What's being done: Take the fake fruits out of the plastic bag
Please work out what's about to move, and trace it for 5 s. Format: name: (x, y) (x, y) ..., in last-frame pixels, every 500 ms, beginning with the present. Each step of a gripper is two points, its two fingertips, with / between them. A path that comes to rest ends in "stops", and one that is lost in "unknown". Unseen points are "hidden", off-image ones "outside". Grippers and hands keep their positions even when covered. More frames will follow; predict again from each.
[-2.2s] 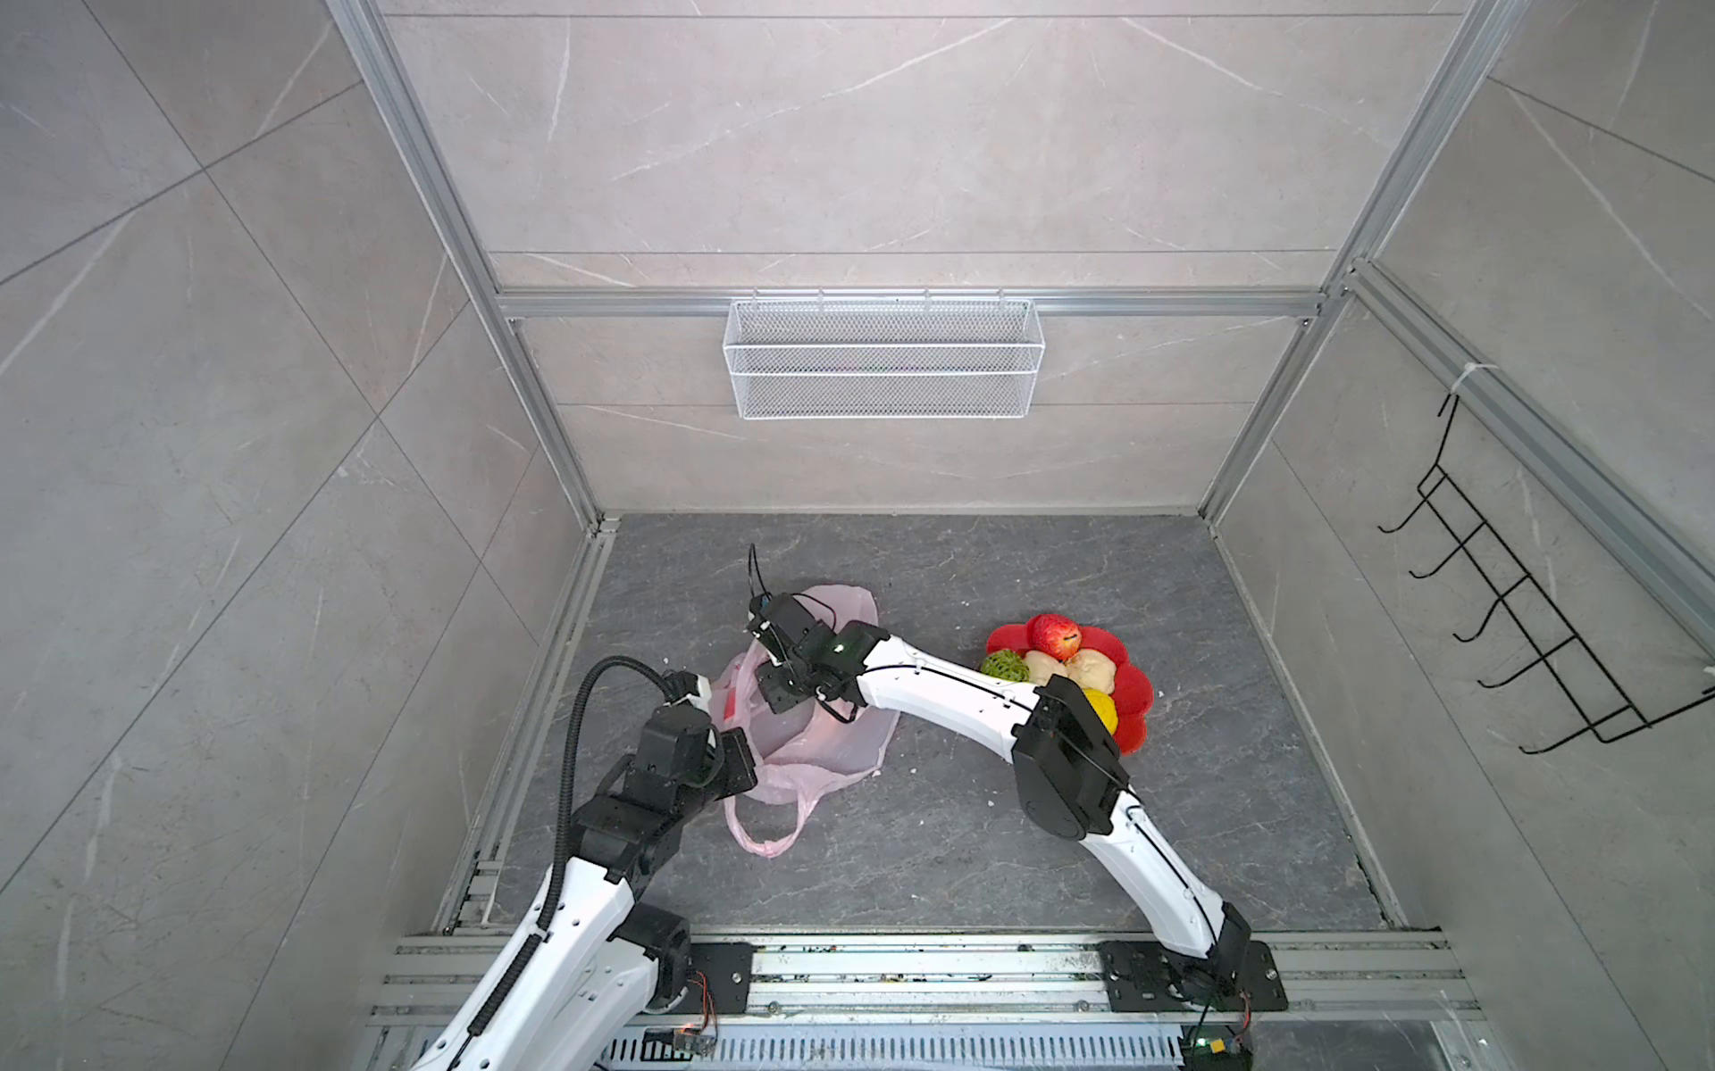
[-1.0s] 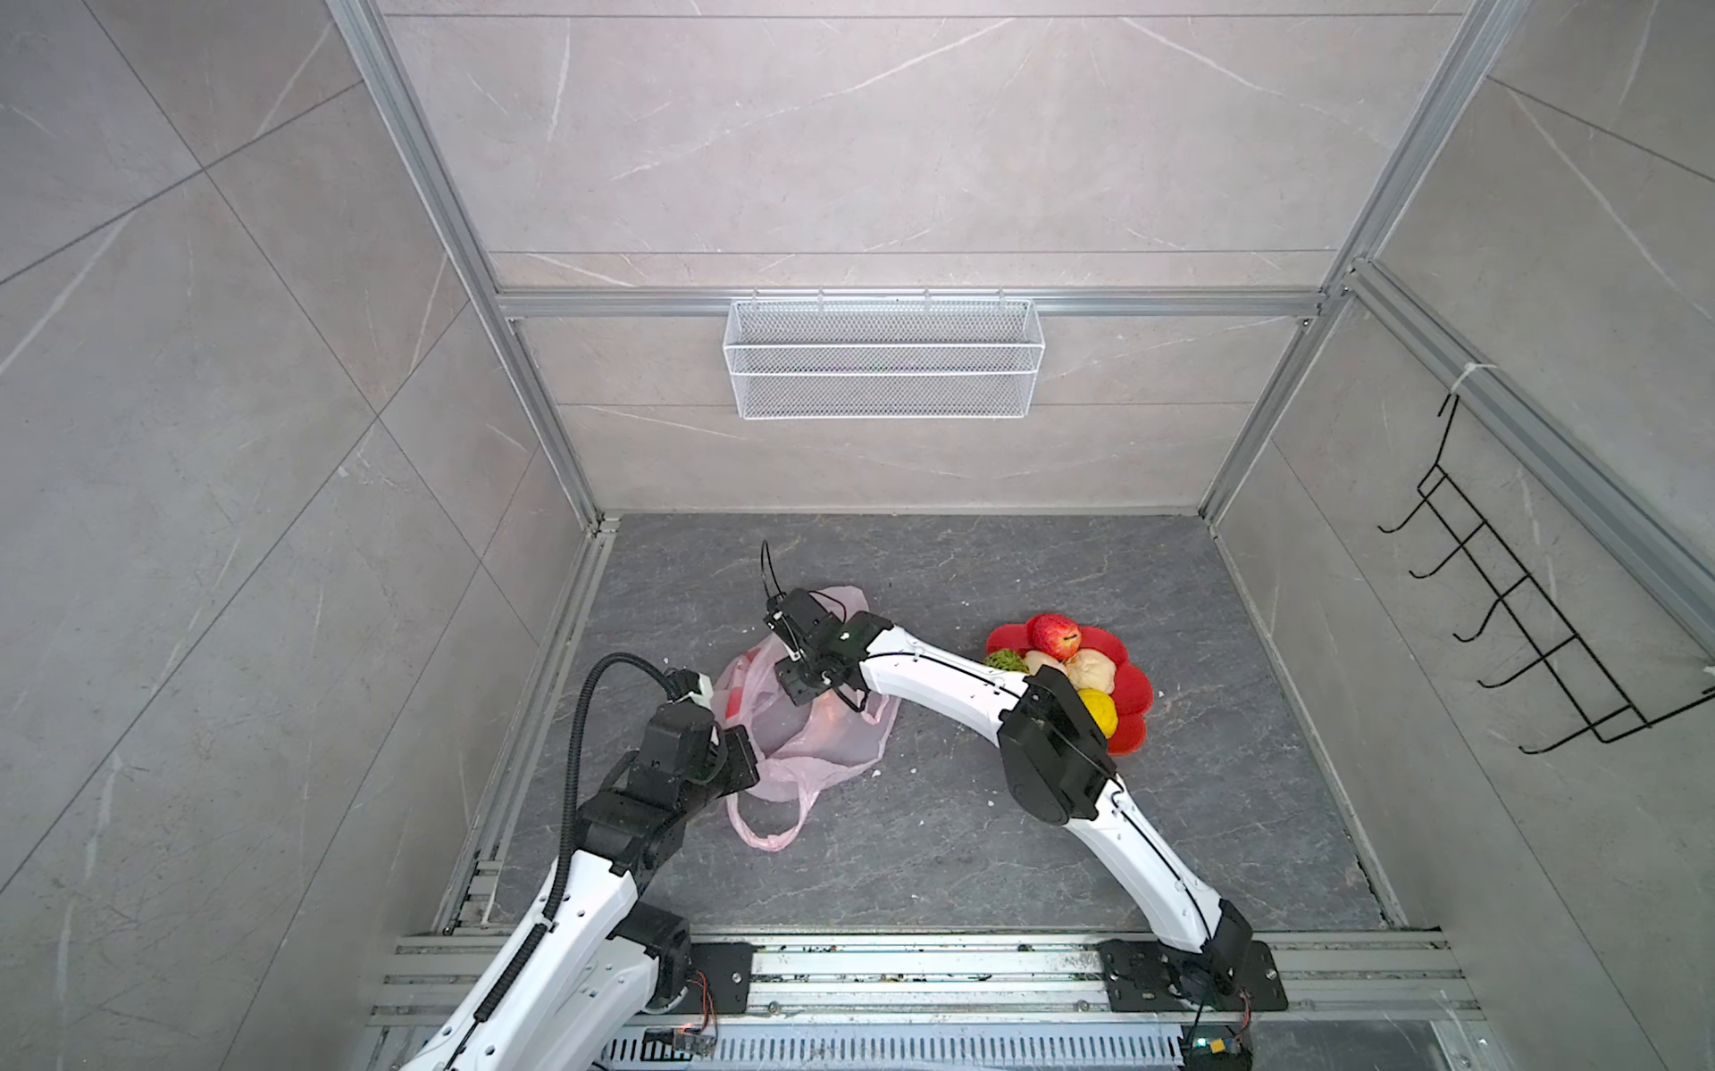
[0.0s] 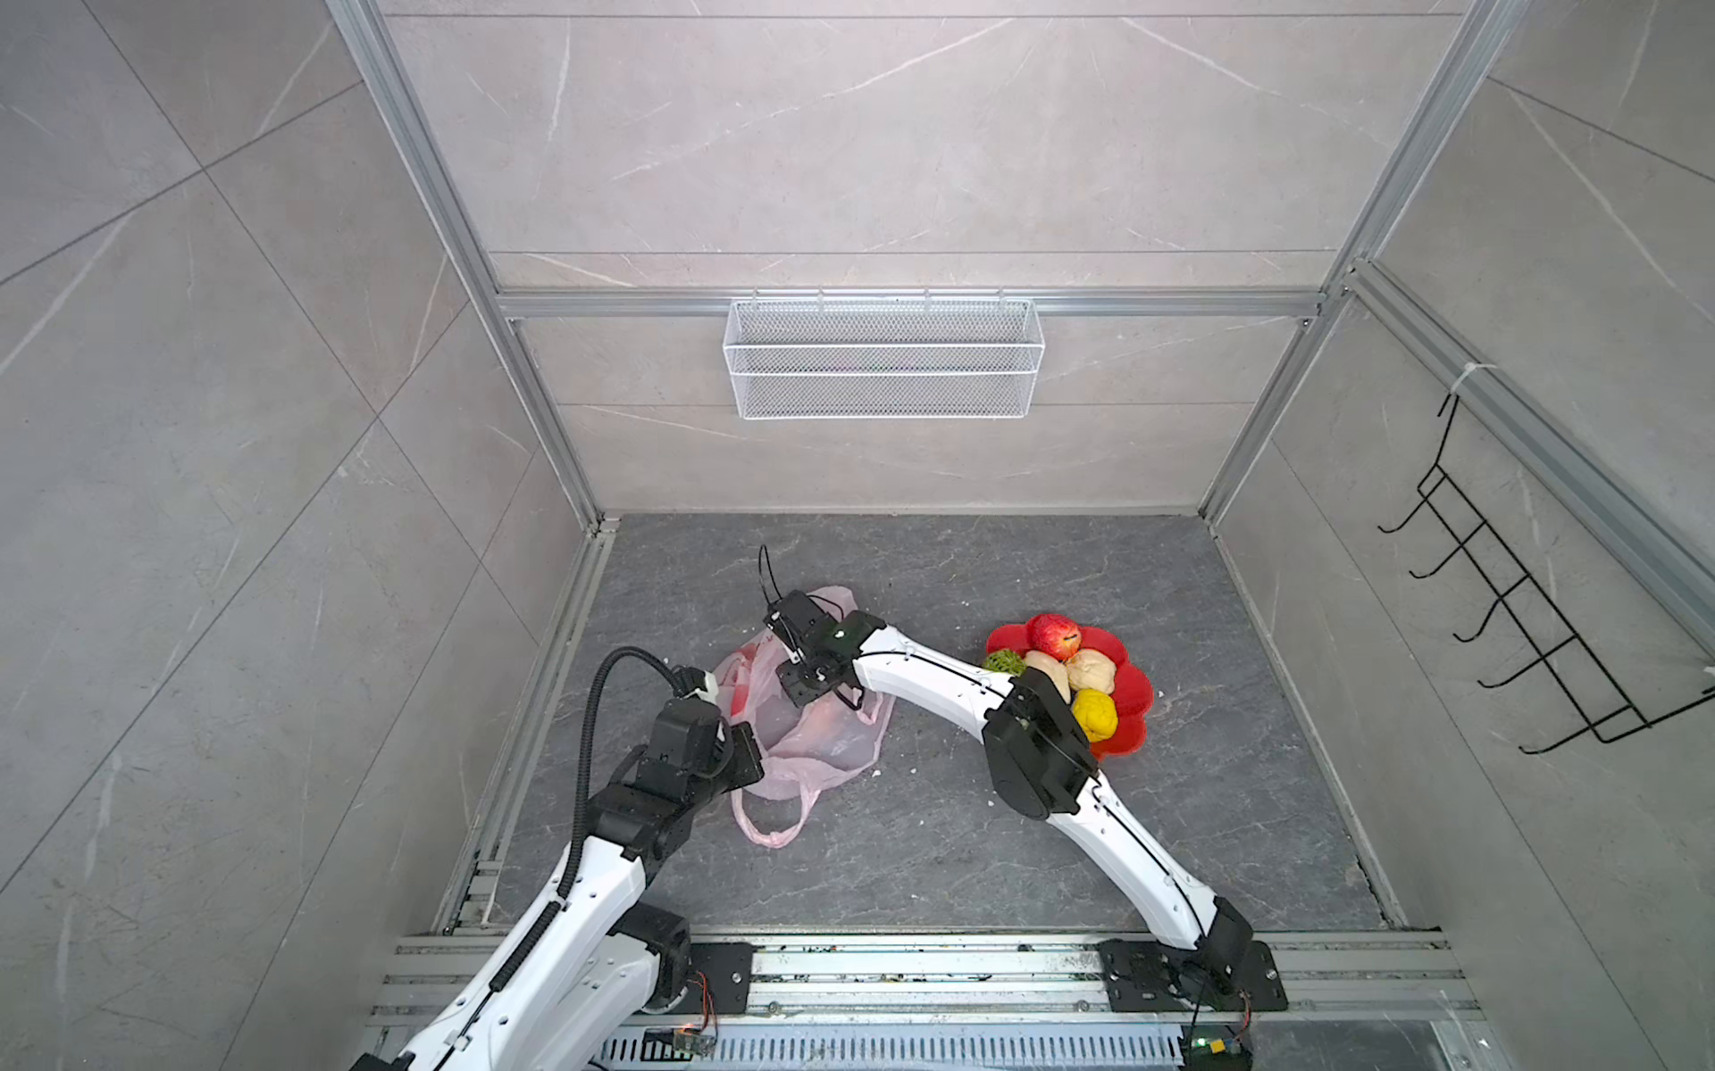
yellow banana: hidden (812, 691) (810, 689) (807, 691) (809, 691) (801, 673) (799, 653) (801, 640) (795, 614) (797, 616) (807, 629)
left gripper: (750, 744)/(758, 755) (745, 720)/(753, 731) (745, 698)/(754, 708) (741, 687)/(749, 698) (738, 684)/(746, 694) (747, 696)/(755, 706) (758, 719)/(766, 730) (774, 726)/(782, 736) (792, 743)/(800, 753) (781, 749)/(789, 760) (766, 752)/(774, 763)
right gripper: (782, 688)/(804, 710) (817, 685)/(807, 712) (825, 687)/(812, 711) (827, 688)/(813, 710) (830, 688)/(816, 710) (822, 675)/(808, 697) (818, 662)/(800, 677) (817, 652)/(796, 666) (809, 631)/(785, 645) (815, 635)/(791, 646) (826, 646)/(802, 657)

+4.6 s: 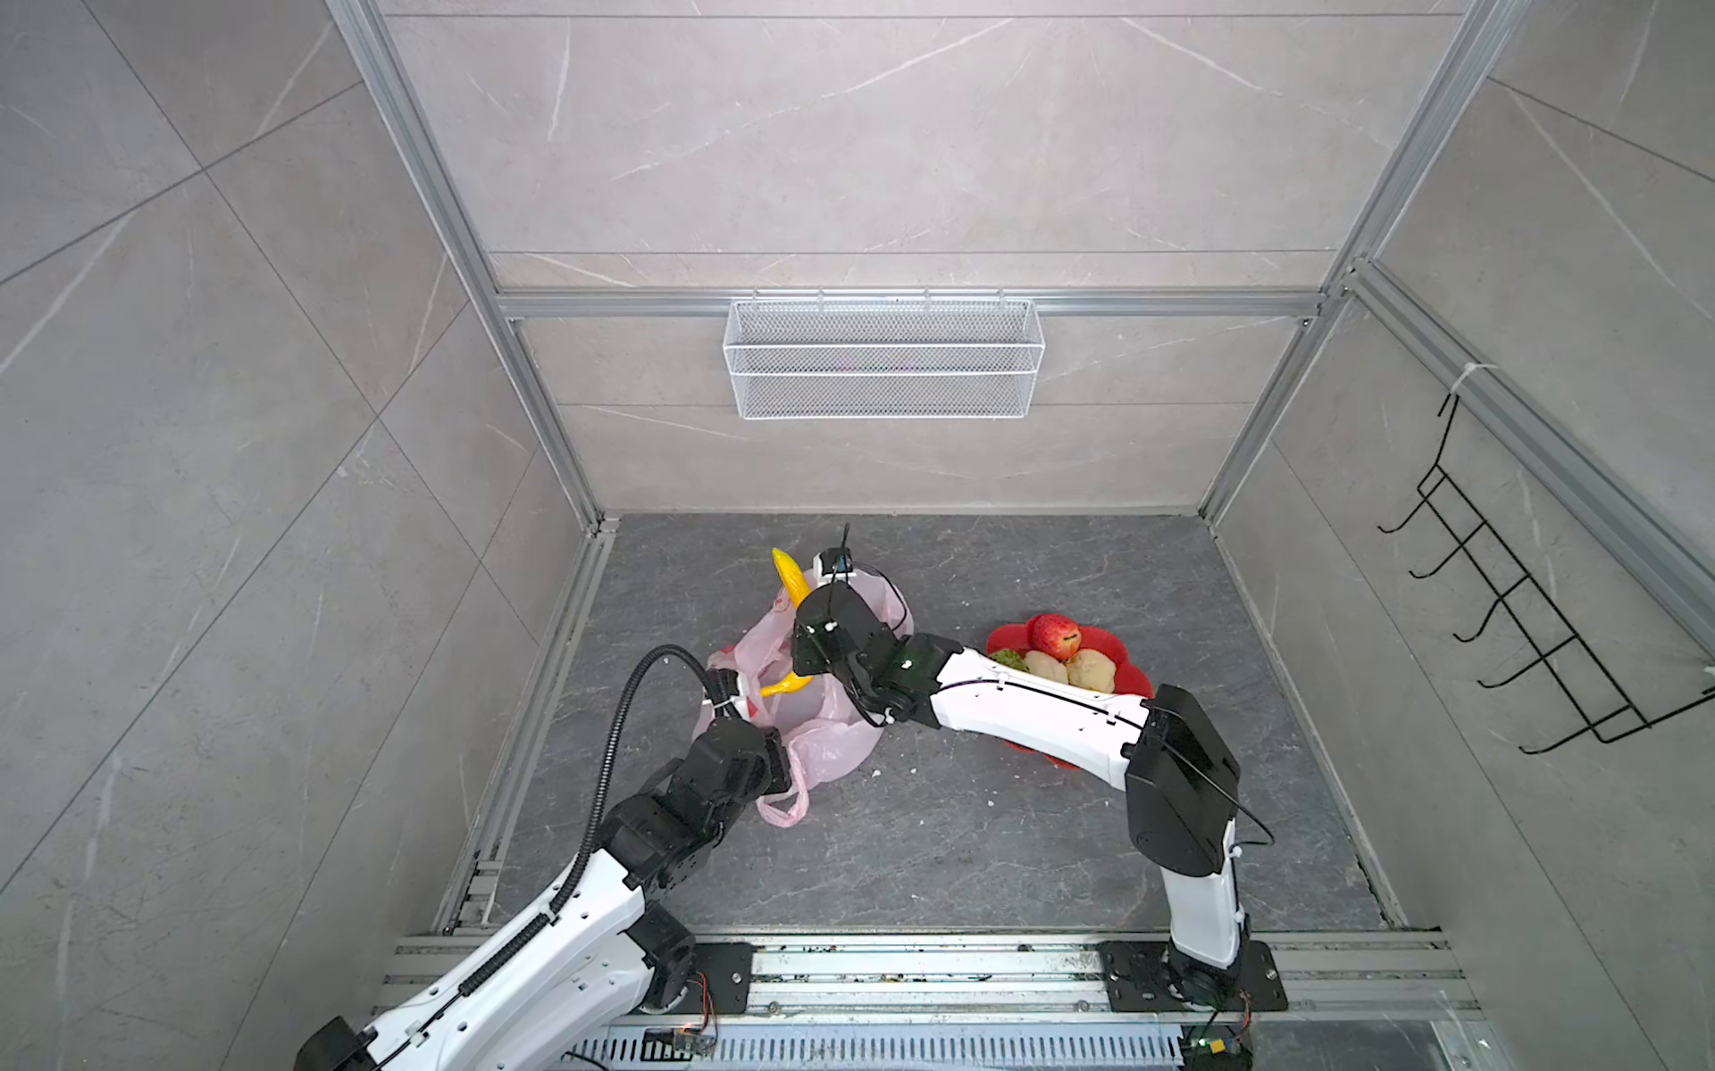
pink plastic bag: (812, 693) (817, 704) (817, 712) (807, 718) (807, 719) (806, 720) (801, 718) (790, 728) (775, 731) stops
left gripper: (777, 750)/(785, 760) (764, 752)/(772, 763) (769, 688)/(777, 726) (745, 605)/(766, 640) (759, 593)/(780, 629) (771, 586)/(790, 624) (780, 586)/(788, 624) (782, 586)/(788, 624) (788, 582)/(790, 620) (788, 574)/(788, 615) (788, 567)/(788, 610)

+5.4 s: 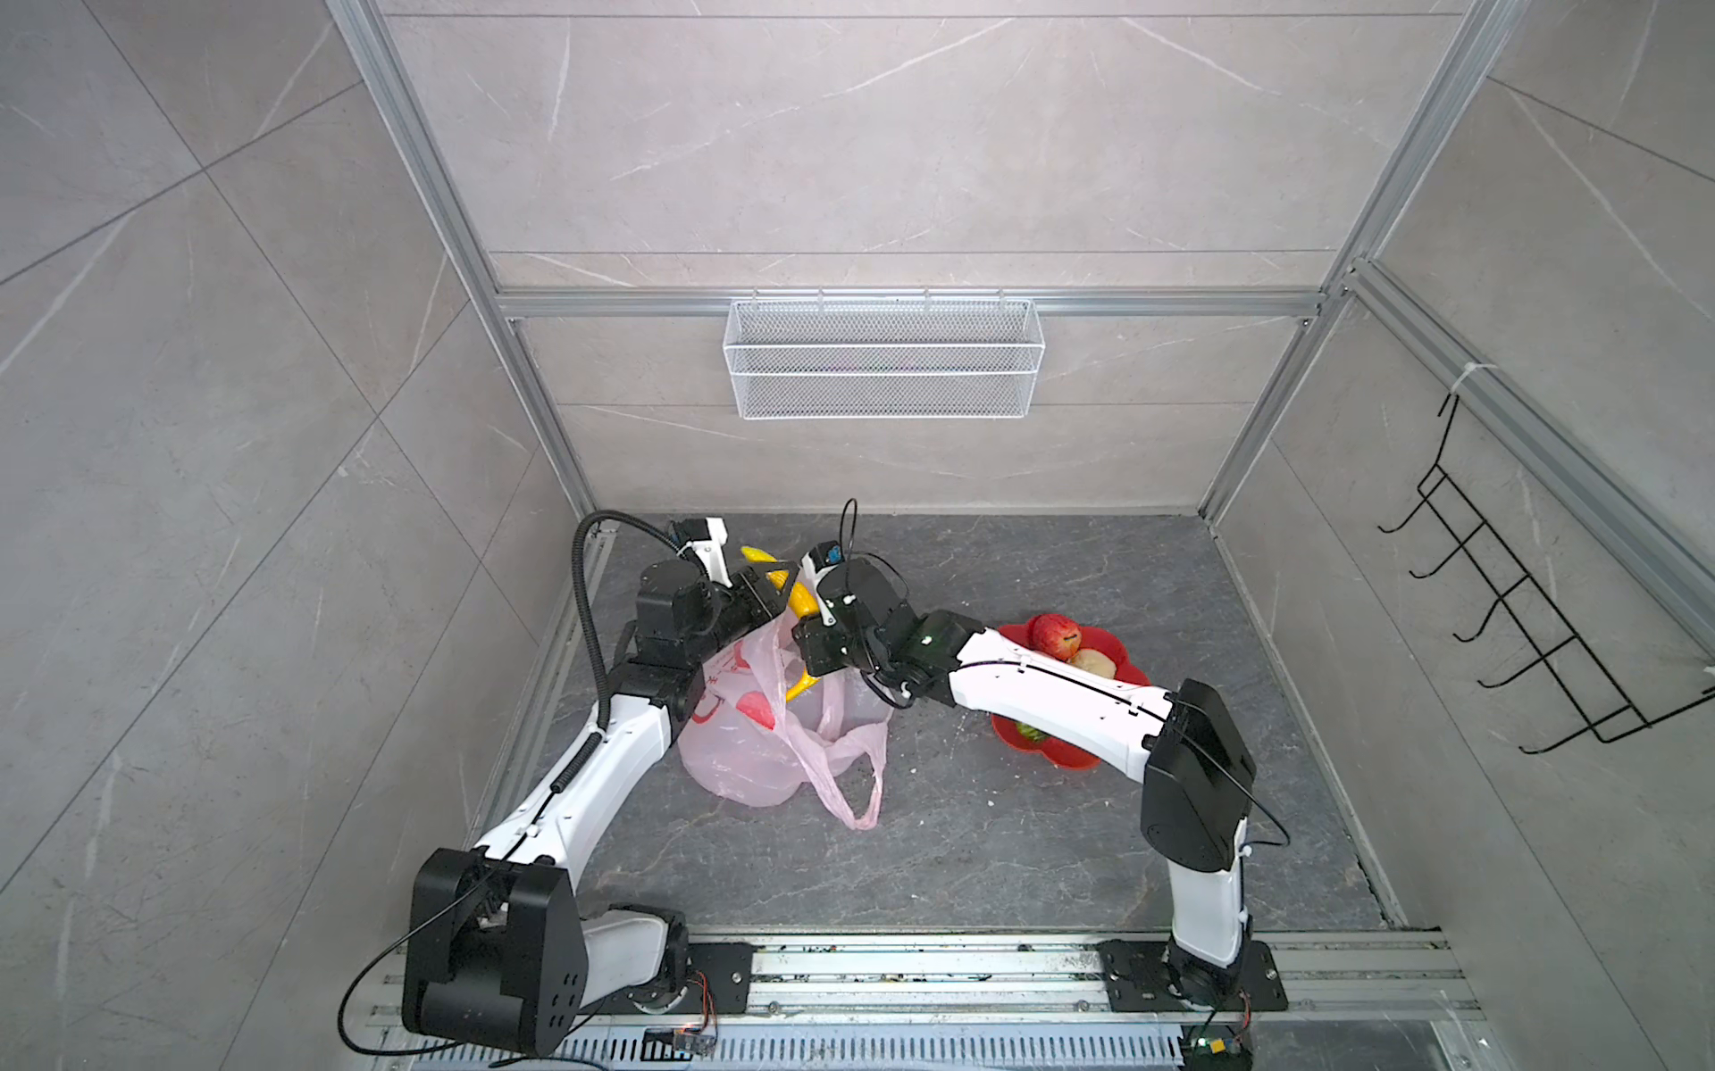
yellow banana: (799, 619) (866, 619) (967, 617) (1040, 645) (1055, 662) (1060, 671) (1058, 675) (1056, 678) (1056, 679) stops
left gripper: (790, 565)/(788, 608) (782, 569)/(785, 609) (773, 576)/(781, 610) (764, 586)/(774, 619) (758, 592)/(773, 624) (754, 596)/(770, 629) (752, 600)/(768, 632) (749, 603)/(766, 635) (744, 606)/(762, 639) (738, 610)/(757, 642) (724, 618)/(745, 650)
right gripper: (817, 629)/(796, 643) (885, 633)/(862, 643) (982, 638)/(959, 645) (1050, 661)/(1026, 667) (1068, 669)/(1042, 678) (1075, 670)/(1047, 681) (1076, 667)/(1046, 679) (1086, 658)/(1059, 674) (1131, 630)/(1127, 657) (1148, 620)/(1154, 652) (1122, 623)/(1131, 656)

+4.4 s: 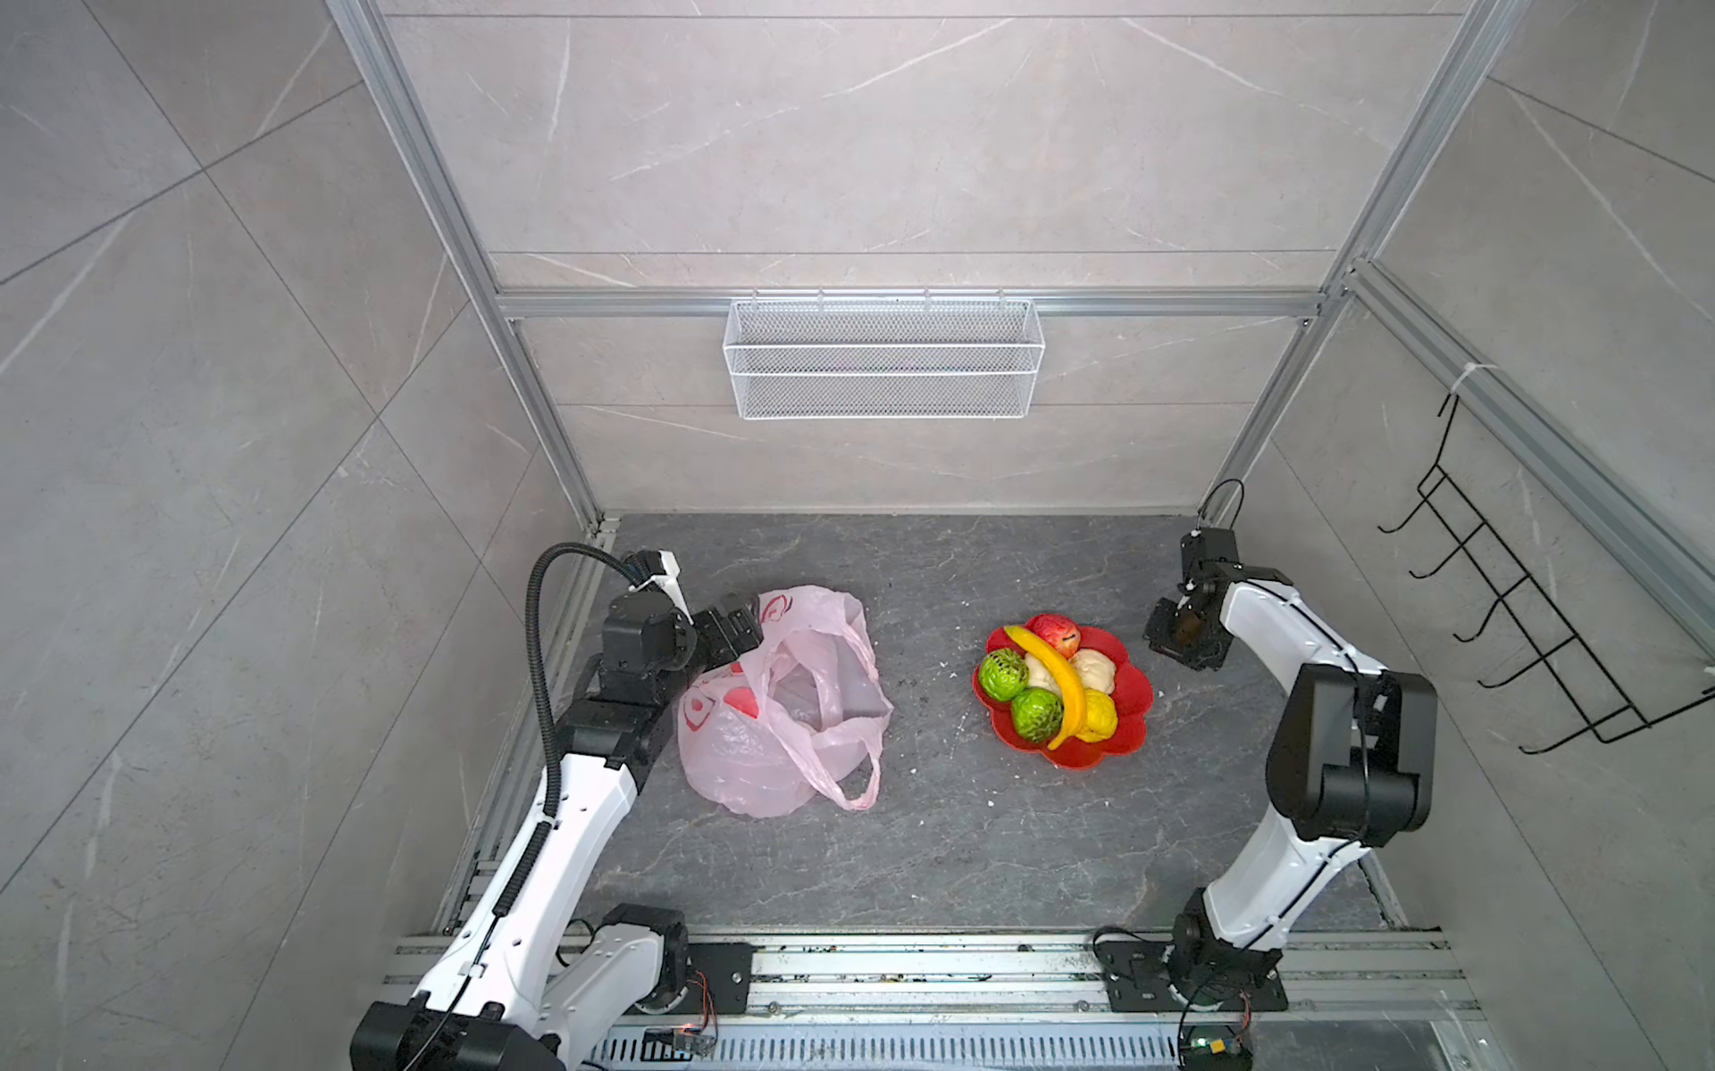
yellow banana: (1056, 680) (1047, 685) (1038, 690) (996, 720) (971, 737) stops
red scalloped bowl: (1064, 693) (1055, 697) (1046, 701) (1003, 726) (979, 742) stops
red apple: (1053, 637) (1039, 640) (1025, 642) (973, 670) (942, 688) stops
beige round fruit: (1091, 672) (1079, 673) (1067, 675) (1019, 693) (992, 707) stops
pale cream fruit: (1042, 672) (1032, 677) (1022, 682) (979, 712) (955, 730) stops
bumpy green fruit: (1002, 675) (993, 684) (984, 693) (943, 733) (921, 759) stops
bumpy green fruit: (1037, 712) (1031, 719) (1024, 725) (989, 758) (970, 777) stops
yellow lemon: (1093, 715) (1086, 716) (1078, 717) (1039, 737) (1016, 750) stops
left gripper: (742, 608)/(761, 640) (728, 616)/(748, 648) (714, 623)/(735, 655) (711, 636)/(731, 670) (681, 635)/(705, 671) (659, 639)/(684, 678) (667, 661)/(685, 697) (692, 683)/(701, 710) (701, 686)/(708, 712) stops
right gripper: (1155, 619)/(1160, 651) (1129, 622)/(1137, 655) (1103, 626)/(1114, 658) (1047, 642)/(1062, 672) (1039, 621)/(1037, 655) (1072, 611)/(1060, 650) (1100, 628)/(1090, 668) (1106, 644)/(1097, 684) (1103, 648)/(1093, 688) stops

